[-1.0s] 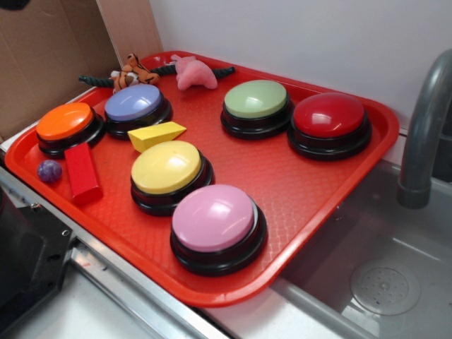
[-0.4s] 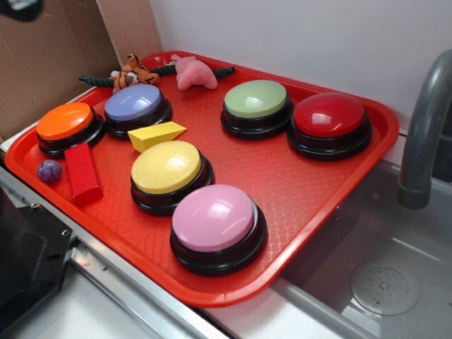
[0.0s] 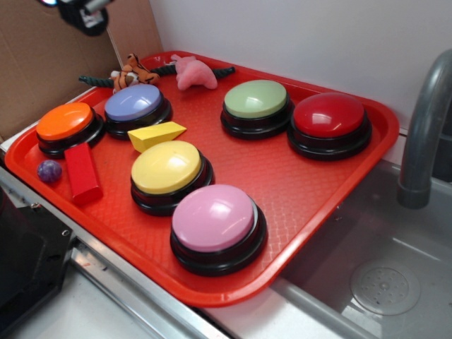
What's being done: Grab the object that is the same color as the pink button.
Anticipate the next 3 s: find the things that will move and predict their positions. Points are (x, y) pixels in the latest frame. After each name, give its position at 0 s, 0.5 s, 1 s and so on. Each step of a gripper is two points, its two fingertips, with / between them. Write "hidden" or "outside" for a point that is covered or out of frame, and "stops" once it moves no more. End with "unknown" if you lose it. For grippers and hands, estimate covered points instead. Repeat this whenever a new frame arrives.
pink plush toy: (194, 73) (194, 73) (194, 73) (192, 74) (189, 74) (166, 76) (182, 61)
robot's right gripper: (61, 9)/(96, 31) (121, 34)/(154, 60) (171, 52)/(200, 77) (189, 64)/(218, 88) (184, 71)/(207, 89) (159, 75)/(180, 88) (173, 56)/(195, 68)

